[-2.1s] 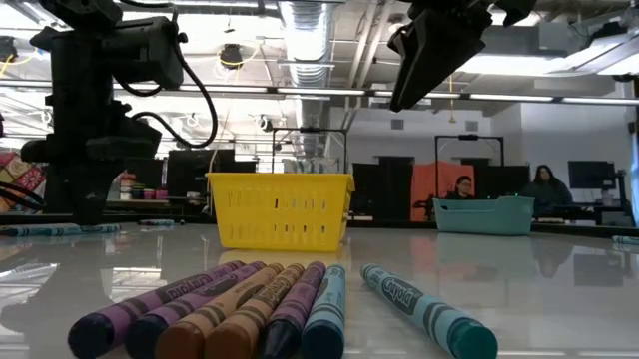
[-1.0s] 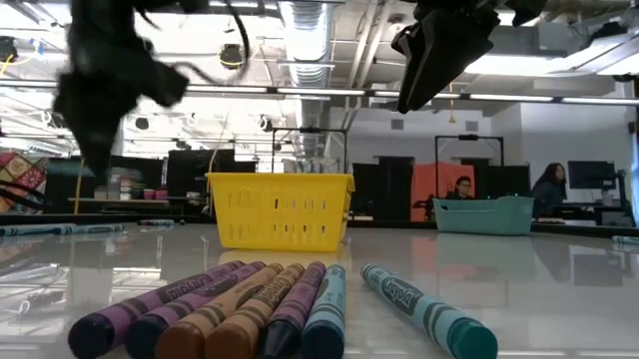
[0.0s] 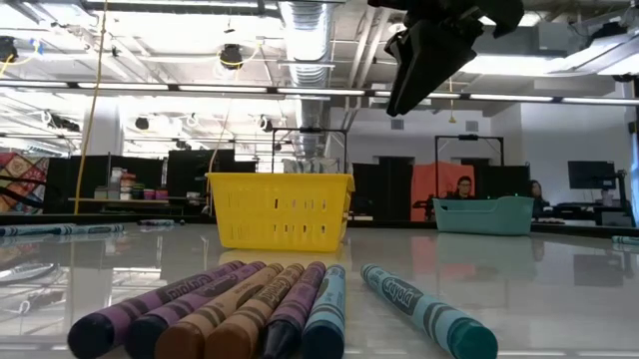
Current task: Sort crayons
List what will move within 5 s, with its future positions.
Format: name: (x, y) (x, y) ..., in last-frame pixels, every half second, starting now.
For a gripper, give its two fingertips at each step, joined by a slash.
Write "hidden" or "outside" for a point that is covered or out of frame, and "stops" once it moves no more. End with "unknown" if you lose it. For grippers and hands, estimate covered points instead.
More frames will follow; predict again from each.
light blue crayon: (90, 229) (90, 229) (90, 229) (90, 229) (90, 229) (90, 229) (90, 229) (94, 221) (101, 208) (56, 104) hidden
left gripper: outside outside outside outside (79, 175)/(90, 173) (87, 219)/(101, 217) (96, 229)/(105, 227) (101, 224)/(108, 222) (105, 213)/(112, 212) (62, 112)/(70, 110) outside

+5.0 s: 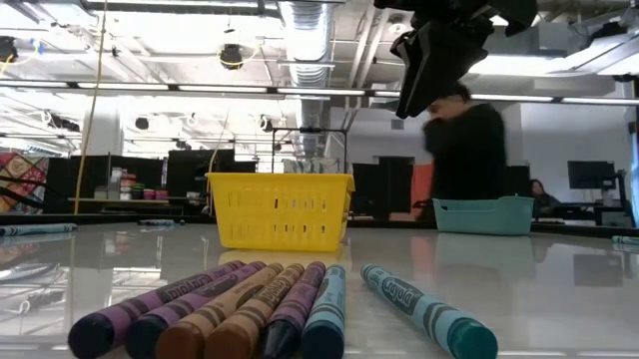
left gripper: outside outside outside outside outside outside outside (105, 49)/(113, 45) (174, 72)/(182, 69) (206, 78)/(214, 75) (238, 84)/(245, 81)
right gripper: (395, 115)/(403, 119) (393, 113)/(400, 117) (391, 114)/(398, 118) (390, 115)/(397, 119) (390, 115)/(397, 119) (391, 114)/(398, 118) (394, 113)/(401, 117) (416, 122)/(424, 124) (456, 126)/(466, 128) outside outside

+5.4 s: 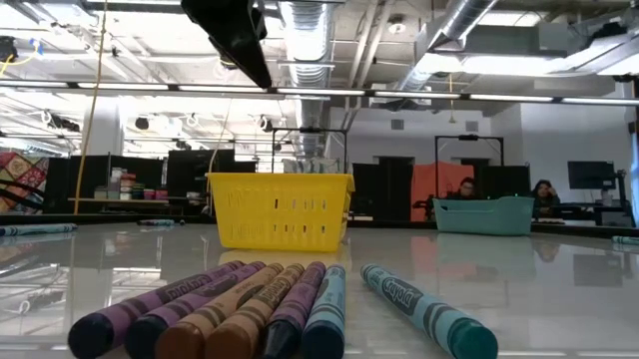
orange crayon: hidden hidden hidden hidden hidden hidden hidden (542, 74) (437, 96) (461, 135) (484, 174)
left gripper: (264, 89)/(271, 86) (259, 88)/(267, 85) (255, 87)/(263, 84) (256, 87)/(264, 84) (257, 87)/(265, 84) (255, 86)/(263, 82) (251, 80)/(259, 76) (246, 71)/(255, 67) stops
right gripper: outside outside outside outside outside outside outside (546, 77)/(554, 80) (438, 103)/(444, 104) (458, 140)/(465, 141) (479, 177)/(485, 177)

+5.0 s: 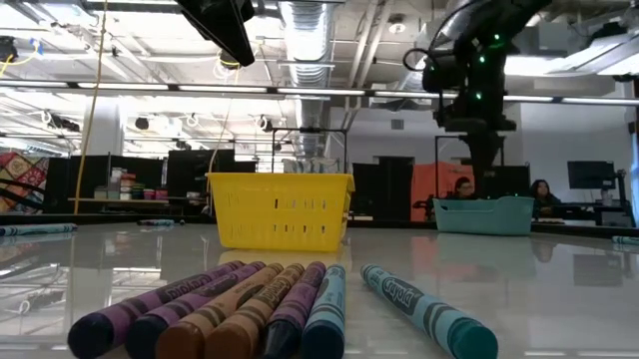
right gripper: (479, 177)/(485, 177) (488, 203)/(495, 204) (492, 198)/(504, 199) (519, 138)/(529, 143) outside outside outside outside outside outside outside

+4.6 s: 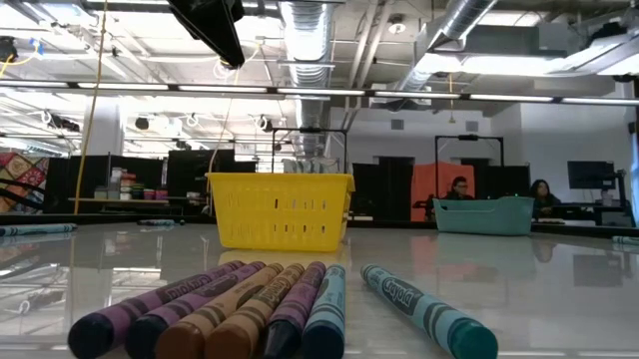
orange crayon: hidden hidden hidden hidden hidden hidden hidden (442, 143) (465, 175) (483, 205) hidden
left gripper: (236, 68)/(245, 63) (236, 68)/(245, 63) (234, 66)/(243, 61) (233, 62)/(242, 57) (233, 62)/(242, 58) (227, 63)/(237, 58) (215, 60)/(225, 56) (202, 58)/(212, 53) (197, 53)/(207, 48) (187, 57)/(197, 53) (181, 65)/(191, 61)
right gripper: outside outside outside outside outside outside outside (434, 145)/(440, 146) (457, 177)/(463, 178) (480, 207)/(486, 208) (477, 206)/(487, 208)

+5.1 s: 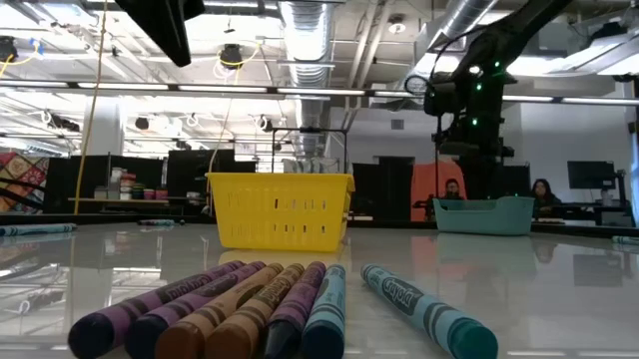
light blue crayon: (633, 240) (633, 240) (633, 240) (633, 240) (633, 240) (633, 240) (633, 240) (630, 240) (628, 240) (590, 207) (501, 126)
left gripper: (180, 67)/(190, 64) (169, 72)/(180, 69) (186, 69)/(196, 65) (192, 66)/(202, 62) (202, 65)/(211, 60) (201, 63)/(211, 59) (202, 62)/(212, 58) (201, 60)/(211, 56) (200, 59)/(210, 54) (218, 45)/(227, 41) (264, 14)/(272, 10)
right gripper: (475, 205)/(487, 207) (474, 172)/(481, 175) (558, 152)/(568, 154) (623, 186)/(632, 188) (598, 200)/(609, 200) (593, 235)/(608, 235) (597, 237)/(612, 238) (596, 238)/(609, 239) (595, 238)/(605, 239) (556, 202)/(565, 203) (462, 111)/(470, 113)

